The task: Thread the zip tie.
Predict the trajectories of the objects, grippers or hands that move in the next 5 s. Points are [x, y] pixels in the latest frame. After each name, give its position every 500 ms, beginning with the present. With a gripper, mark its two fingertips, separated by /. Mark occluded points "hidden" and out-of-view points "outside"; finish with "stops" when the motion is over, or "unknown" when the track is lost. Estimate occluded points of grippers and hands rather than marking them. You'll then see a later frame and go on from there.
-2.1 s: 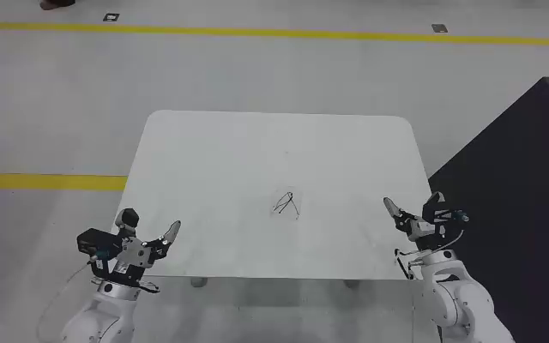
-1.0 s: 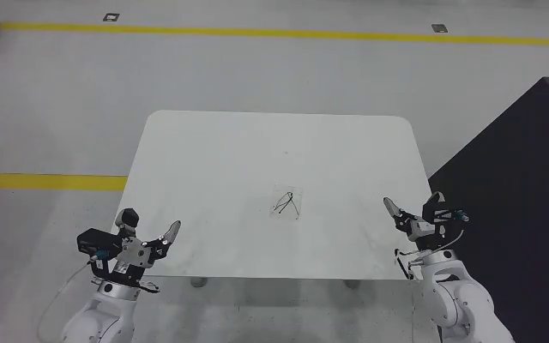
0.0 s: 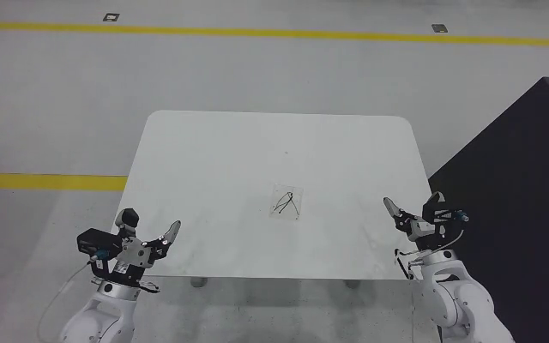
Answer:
right gripper: [385, 198]/[439, 193] [385, 198]/[439, 193] [347, 204]/[397, 194] [328, 209]/[376, 196] [310, 214]/[355, 198] [295, 209]/[337, 196] [286, 190]/[323, 187] [276, 170]/[309, 179] [258, 170]/[293, 197] [263, 179]/[294, 202] [277, 199]/[289, 208]

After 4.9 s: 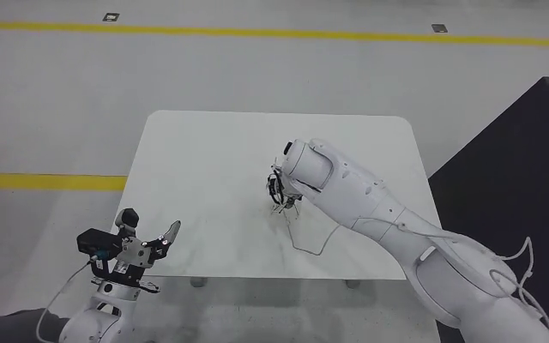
black zip tie: [286, 203] [286, 203] [286, 203] [286, 203] [282, 203] [268, 200] [272, 200] [296, 192] [307, 195] [297, 206] [290, 202]
right gripper: [274, 196]/[288, 207] [279, 202]/[289, 210] [282, 207]/[290, 212] [282, 207]/[289, 212] [280, 206]/[284, 209] [266, 201]/[268, 203] [268, 199]/[270, 201] [291, 190]/[294, 192] [301, 193]/[304, 195] [291, 205]/[293, 205] [284, 202]/[287, 201]

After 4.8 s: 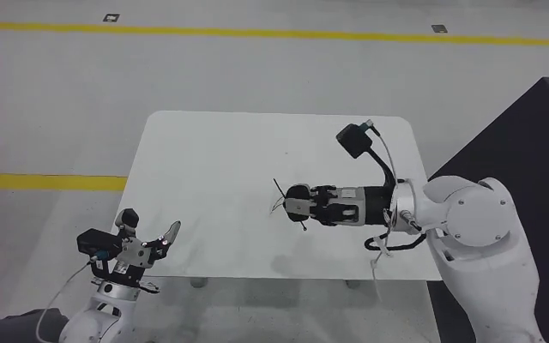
black zip tie: [290, 204] [290, 199] [289, 197] [289, 208] [288, 223] [282, 215] [271, 195] [272, 200] [281, 192] [290, 185] [288, 199]
right gripper: [284, 204]/[287, 203] [284, 199]/[287, 198] [283, 196]/[285, 196] [283, 206]/[286, 206] [281, 220]/[284, 221] [275, 213]/[277, 214] [265, 193]/[267, 194] [266, 200]/[269, 199] [277, 192]/[280, 189] [286, 188]/[289, 185] [286, 201]/[286, 198]

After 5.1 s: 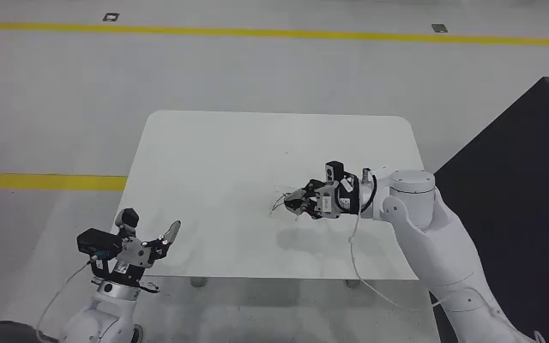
black zip tie: [287, 203] [288, 219] [288, 216] [304, 180] [324, 169] [308, 178] [283, 190] [274, 211] [266, 231] [262, 239] [262, 239]
left gripper: [129, 210]/[178, 221] [129, 210]/[178, 221] [129, 210]/[178, 221] [129, 210]/[178, 221] [129, 210]/[178, 221] [129, 210]/[178, 221] [129, 210]/[178, 221] [129, 210]/[178, 221] [129, 210]/[178, 221] [118, 194]/[170, 206] [126, 137]/[181, 157]
right gripper: [285, 204]/[285, 201] [285, 221]/[285, 217] [285, 218]/[285, 214] [301, 178]/[304, 177] [321, 165]/[325, 165] [306, 175]/[309, 176] [281, 188]/[284, 190] [272, 209]/[275, 211] [263, 231]/[266, 232] [260, 239]/[262, 241] [260, 239]/[262, 241]

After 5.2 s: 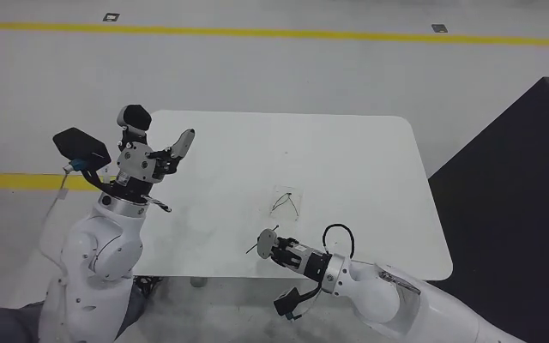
black zip tie: [262, 239] [291, 219] [332, 205] stops
left gripper: [136, 107]/[192, 130] [136, 107]/[192, 130] [145, 96]/[199, 119] [194, 57]/[237, 80] [248, 91]/[281, 101] [302, 125]/[324, 123] [302, 125]/[324, 123] [303, 127]/[325, 125] [304, 133]/[326, 131] [301, 146]/[324, 148] [296, 162]/[320, 169]
right gripper: [260, 239]/[262, 241] [288, 218]/[291, 220] [329, 204]/[332, 206] stops

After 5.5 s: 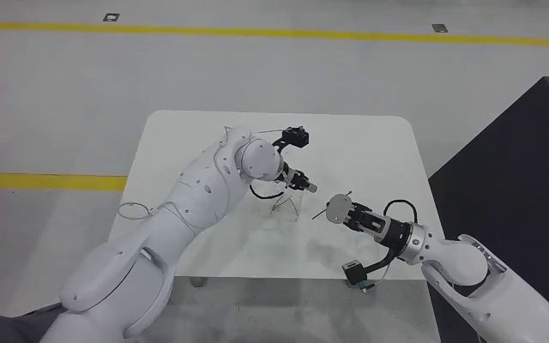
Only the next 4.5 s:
clear bag with zip ties: [287, 202] [287, 202] [287, 202] [286, 203] [287, 202] [287, 200] [285, 189] stops
left gripper: [291, 178]/[316, 190] [288, 193]/[309, 208] [281, 196]/[294, 205] [284, 198]/[293, 209] [287, 197]/[298, 208] [290, 195]/[310, 211] [293, 181]/[316, 195] [291, 183]/[313, 198] [287, 178]/[311, 190] [282, 178]/[305, 189]

